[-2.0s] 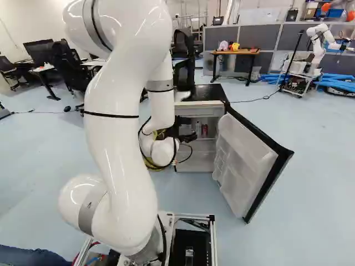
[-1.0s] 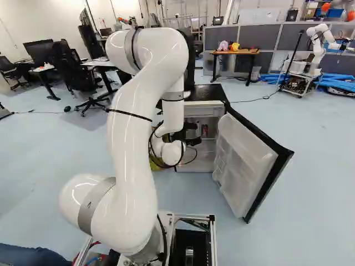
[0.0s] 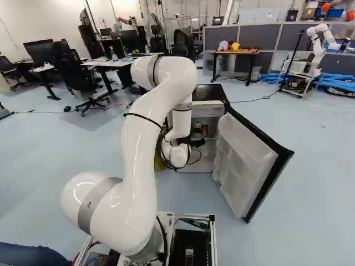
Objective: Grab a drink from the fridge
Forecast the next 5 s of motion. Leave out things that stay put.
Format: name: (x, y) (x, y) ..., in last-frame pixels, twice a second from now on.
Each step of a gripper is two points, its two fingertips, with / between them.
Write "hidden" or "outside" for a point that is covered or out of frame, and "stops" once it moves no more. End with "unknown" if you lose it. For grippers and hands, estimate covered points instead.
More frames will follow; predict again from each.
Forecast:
black two-finger gripper: (183, 141)/(204, 140) (185, 141)/(206, 140) (188, 141)/(207, 141) (189, 142)/(207, 141) (190, 142)/(207, 142) (192, 142)/(205, 142) (193, 141)/(204, 141) (194, 140)/(205, 140) (196, 138)/(208, 138) (198, 138)/(210, 138) (199, 137)/(211, 137)

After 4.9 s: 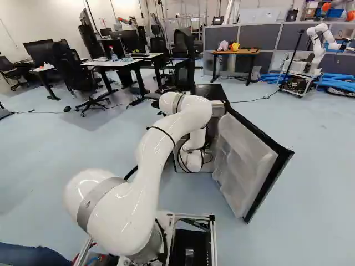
black two-finger gripper: (199, 137)/(211, 137) (199, 137)/(212, 137) (200, 136)/(212, 136) (200, 135)/(212, 135) (200, 135)/(212, 135) (200, 134)/(210, 134) (201, 133)/(209, 133) (201, 132)/(208, 132) (201, 132)/(208, 132) (201, 131)/(207, 131) (198, 129)/(205, 129)

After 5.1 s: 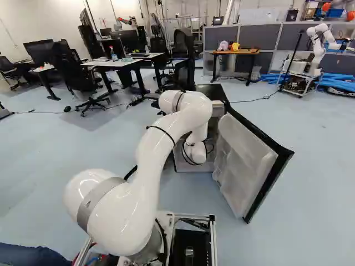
red soda can: hidden hidden hidden hidden hidden (188, 131) (187, 128) (186, 123) (187, 118) (187, 112) (186, 105)
black two-finger gripper: (197, 129)/(205, 129) (195, 128)/(202, 128) (192, 128)/(200, 128) (189, 129)/(196, 129) (186, 130)/(194, 130) (184, 132)/(192, 132) (183, 128)/(192, 128) (182, 124)/(191, 124) (182, 119)/(192, 119) (182, 113)/(192, 113) (182, 106)/(191, 106)

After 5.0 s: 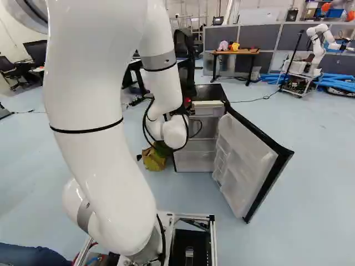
red soda can: (186, 105) (187, 99) (187, 94) (188, 92) (189, 92) (190, 92) (190, 91) (190, 92) (190, 92) (190, 92) hidden
black two-finger gripper: (182, 106)/(191, 106) (183, 100)/(192, 100) (183, 95)/(192, 95) (184, 93)/(192, 93) (184, 93)/(193, 93) (185, 93)/(194, 93) (185, 93)/(196, 93) (183, 93)/(198, 93) (180, 93)/(201, 93) (179, 94)/(204, 94) (183, 96)/(210, 96)

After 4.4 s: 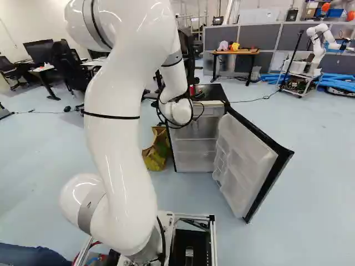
black two-finger gripper: (178, 94)/(203, 93) (183, 96)/(209, 96) (187, 97)/(214, 99) (191, 99)/(220, 101) (204, 99)/(232, 105) (216, 100)/(244, 109) (229, 98)/(256, 111) (239, 97)/(266, 113) (244, 99)/(271, 115) (248, 102)/(274, 118) (252, 104)/(278, 121)

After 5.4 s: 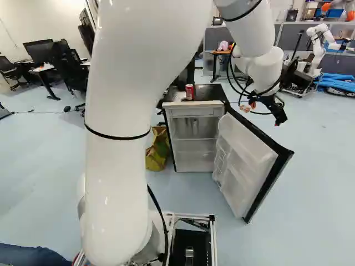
black fridge door with white shelves: (250, 163) (250, 163) (250, 163) (250, 163) (250, 163) (250, 163) (248, 164) (243, 165) (235, 166) (225, 167) (216, 167)
black two-finger gripper: (253, 108)/(276, 125) (254, 112)/(275, 129) (255, 114)/(276, 132) (253, 118)/(273, 136) (252, 121)/(271, 140) (251, 123)/(271, 142) (249, 125)/(269, 144) (247, 127)/(267, 147) (242, 130)/(262, 150) (236, 133)/(255, 153) (230, 135)/(248, 156)

